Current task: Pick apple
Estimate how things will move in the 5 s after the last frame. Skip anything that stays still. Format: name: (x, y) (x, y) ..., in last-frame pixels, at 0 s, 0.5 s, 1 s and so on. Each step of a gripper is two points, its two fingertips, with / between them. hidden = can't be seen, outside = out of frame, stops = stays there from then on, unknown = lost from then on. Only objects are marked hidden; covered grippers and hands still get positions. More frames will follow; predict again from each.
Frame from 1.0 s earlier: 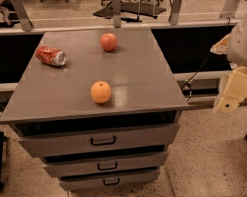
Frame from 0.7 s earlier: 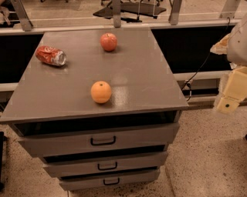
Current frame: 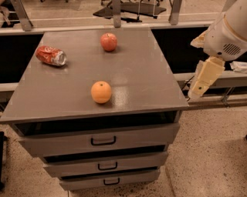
robot gripper: (193, 97)/(191, 44) (180, 87)/(181, 38) (167, 76)/(170, 31) (152, 72)/(159, 32) (134, 63)/(144, 29) (120, 55)/(134, 26) (112, 50)/(130, 27) (104, 49)/(124, 27) (96, 48)/(117, 29) (99, 47)/(111, 34) (101, 47)/(111, 37)

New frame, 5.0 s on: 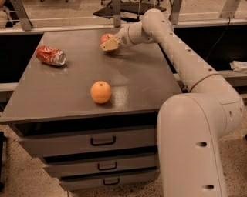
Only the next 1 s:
red apple: (108, 43) (110, 39) (110, 26)
robot gripper: (101, 47)/(111, 37) (104, 44)/(113, 32) (105, 34)/(113, 18)

